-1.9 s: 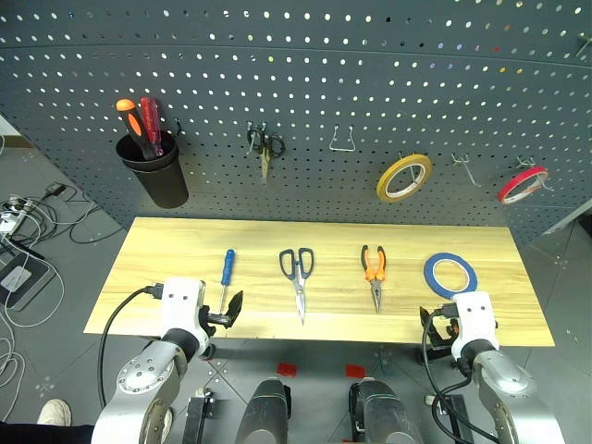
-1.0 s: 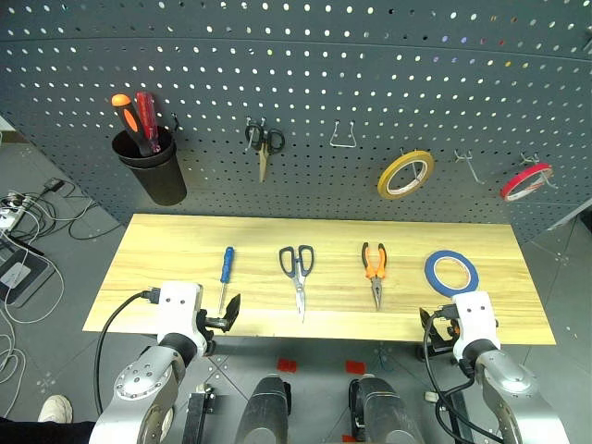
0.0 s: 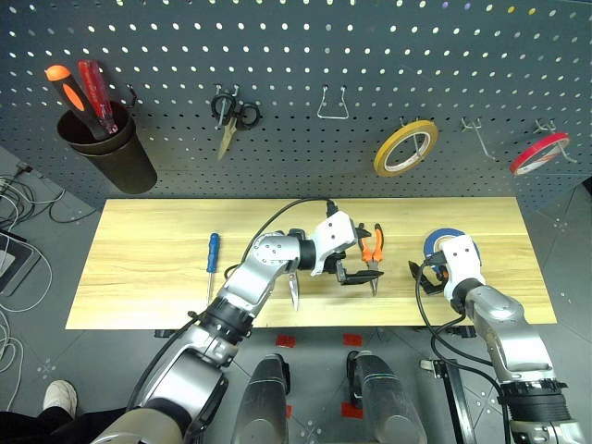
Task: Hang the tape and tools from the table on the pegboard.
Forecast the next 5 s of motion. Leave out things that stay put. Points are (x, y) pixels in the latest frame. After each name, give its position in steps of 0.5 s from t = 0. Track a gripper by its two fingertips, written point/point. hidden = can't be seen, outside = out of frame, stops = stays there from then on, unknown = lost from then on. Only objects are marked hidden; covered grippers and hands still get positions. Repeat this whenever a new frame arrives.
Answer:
blue tape roll: (451, 251) (454, 244) (453, 243) (460, 252) (487, 238) (488, 213) (472, 199) (456, 185) (448, 174) (455, 165) (462, 157)
orange-handled pliers: (372, 255) (374, 250) (374, 249) (371, 248) (369, 260) (367, 266) (367, 268) (366, 271) (365, 267) (367, 261) (368, 255)
blue-handled scissors: (291, 265) (290, 260) (290, 258) (288, 260) (289, 271) (290, 277) (290, 279) (290, 282) (288, 278) (288, 271) (288, 264)
blue screwdriver: (212, 265) (208, 260) (208, 258) (205, 261) (211, 271) (214, 277) (215, 279) (215, 282) (212, 279) (210, 273) (209, 266)
left gripper: (372, 234)/(384, 273) (380, 228)/(391, 267) (385, 222)/(397, 261) (381, 223)/(394, 264) (365, 222)/(386, 258) (364, 209)/(390, 242) (367, 201)/(394, 233) (370, 193)/(398, 224) (339, 215)/(368, 244) (312, 235)/(341, 261) (284, 255)/(314, 278)
right gripper: (409, 261)/(455, 256) (412, 250)/(458, 248) (425, 248)/(446, 247) (433, 253)/(446, 251) (447, 241)/(459, 236) (441, 227)/(461, 220) (426, 225)/(455, 216) (411, 222)/(450, 212) (388, 238)/(429, 226) (364, 245)/(407, 235) (339, 253)/(385, 244)

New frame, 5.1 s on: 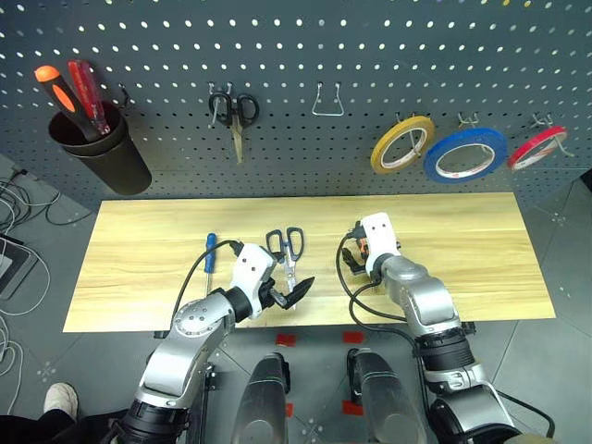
blue tape roll: (465, 155) (466, 152) (475, 149) (475, 148) (475, 147) (475, 146) (473, 153) (462, 174) (456, 184) (458, 189) (463, 189)
orange-handled pliers: (369, 253) (368, 249) (369, 248) (371, 246) (372, 245) (374, 243) (368, 232) (351, 131) (345, 68) (351, 56) (359, 78)
blue-handled scissors: (288, 262) (286, 259) (285, 257) (285, 257) (285, 256) (285, 256) (288, 259) (292, 272) (294, 278) (297, 279) (300, 279)
left gripper: (285, 253)/(314, 277) (283, 249)/(314, 271) (278, 245)/(309, 268) (281, 243)/(311, 268) (283, 242)/(313, 267) (285, 241)/(314, 266) (289, 242)/(320, 270) (284, 199)/(322, 224) (287, 164)/(329, 181) (292, 147)/(334, 159) (291, 148)/(333, 161)
right gripper: (342, 249)/(386, 241) (351, 238)/(388, 234) (352, 243)/(383, 240) (357, 243)/(381, 240) (362, 243)/(379, 240) (365, 243)/(377, 241) (358, 240)/(379, 230) (334, 147)/(365, 134) (323, 83)/(360, 73) (329, 70)/(365, 62) (336, 86)/(373, 79)

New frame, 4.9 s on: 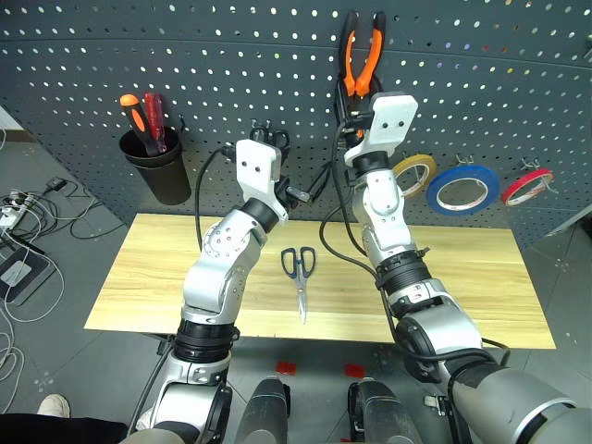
blue tape roll: (462, 190) (467, 187) (474, 187) (474, 188) (469, 182) (469, 178) (482, 155) (498, 146) (497, 144) (491, 142) (498, 143)
orange-handled pliers: (360, 70) (355, 110) (364, 120) (375, 132) (370, 134) (369, 127) (369, 99) (377, 85) stops
blue-handled scissors: (300, 279) (301, 276) (301, 276) (301, 276) (299, 275) (298, 271) (290, 258) (291, 252) (291, 249) (288, 249) (286, 247)
blue screwdriver: hidden hidden hidden hidden hidden (223, 270) (211, 260) (210, 253) stops
left gripper: (290, 148)/(332, 161) (297, 146)/(337, 163) (304, 148)/(344, 166) (280, 173)/(320, 187) (286, 188)/(325, 201) (279, 232)/(321, 241) (262, 263)/(309, 267) (262, 256)/(308, 260) (282, 255)/(299, 258) (281, 256)/(292, 259) (274, 256)/(285, 261)
right gripper: (338, 81)/(373, 75) (332, 103)/(374, 95) (341, 107)/(386, 99) (356, 128)/(404, 120) (366, 157)/(413, 146) (373, 214)/(413, 191) (352, 277)/(375, 237) (349, 278)/(370, 239) (349, 275)/(370, 236) (347, 271)/(369, 233) (346, 259)/(370, 223)

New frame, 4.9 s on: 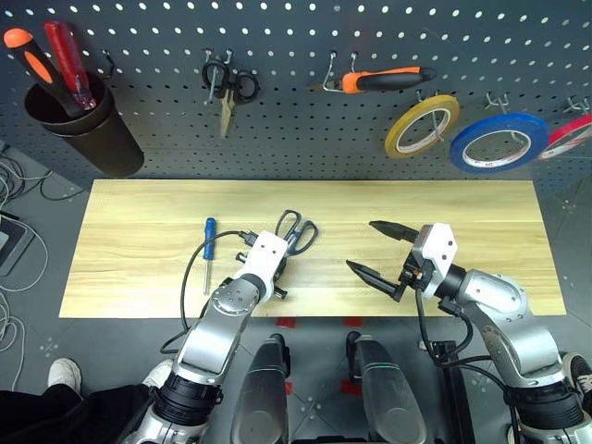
blue tape roll: (499, 142) (494, 145) (495, 146) (499, 147) (495, 148) (488, 155) (482, 161) (474, 171) (469, 179) (465, 182) (464, 184)
orange-handled pliers: (377, 81) (378, 84) (378, 86) (378, 86) (378, 88) (376, 96) (374, 105) (369, 119) (367, 130) (367, 134) (366, 135)
blue-handled scissors: (286, 247) (289, 249) (290, 250) (290, 247) (288, 242) (288, 229) (287, 216) (278, 199) (260, 179) (251, 172) (252, 175)
blue screwdriver: (209, 252) (210, 252) (210, 253) (210, 253) (211, 253) (212, 256) (212, 260) hidden (221, 277) stops
left gripper: (275, 256)/(284, 261) (269, 253)/(291, 261) (266, 252)/(293, 263) (271, 254)/(287, 262) (275, 252)/(283, 257) (274, 241)/(282, 246) (272, 230)/(281, 236) (260, 216)/(271, 223) (241, 201)/(255, 208) (232, 195)/(247, 202) (231, 197)/(249, 205)
right gripper: (346, 260)/(369, 223) (348, 257)/(373, 221) (349, 255)/(375, 220) (349, 256)/(375, 221) (349, 256)/(375, 221) (352, 258)/(378, 219) (355, 259)/(381, 218) (363, 251)/(393, 212) (367, 240)/(401, 203) stops

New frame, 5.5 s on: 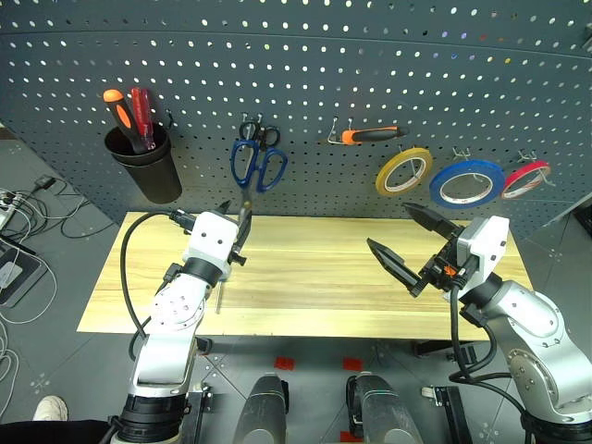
blue tape roll: (467, 184) (466, 180) (466, 174) (479, 162) (487, 156) (483, 161) (478, 172) (476, 176) (476, 177) (479, 177) (481, 178)
orange-handled pliers: (366, 136) (367, 130) (368, 123) (371, 106) (373, 99) (376, 104) (376, 117) (377, 122) stops
blue-handled scissors: (253, 179) (259, 154) (258, 146) (246, 128) (241, 118) (251, 122) (261, 132) (267, 138) stops
blue screwdriver: (223, 278) (221, 274) (219, 268) (215, 261) (218, 253) (221, 227) (212, 170) (148, 43) (138, 56) hidden hidden
left gripper: (230, 200)/(252, 210) (206, 222)/(247, 231) (183, 252)/(237, 253) (194, 252)/(233, 253) (213, 247)/(223, 248) (216, 223)/(226, 225) (206, 165)/(220, 168) (141, 39)/(157, 41) (131, 57)/(146, 58) (112, 76)/(159, 78) (121, 65)/(195, 65)
right gripper: (366, 239)/(402, 203) (343, 248)/(372, 208) (314, 259)/(336, 213) (312, 255)/(334, 212) (314, 250)/(337, 209) (323, 240)/(350, 200) (331, 210)/(364, 174) (329, 177)/(367, 142) (327, 173)/(366, 141) (329, 182)/(367, 150) (337, 184)/(375, 153)

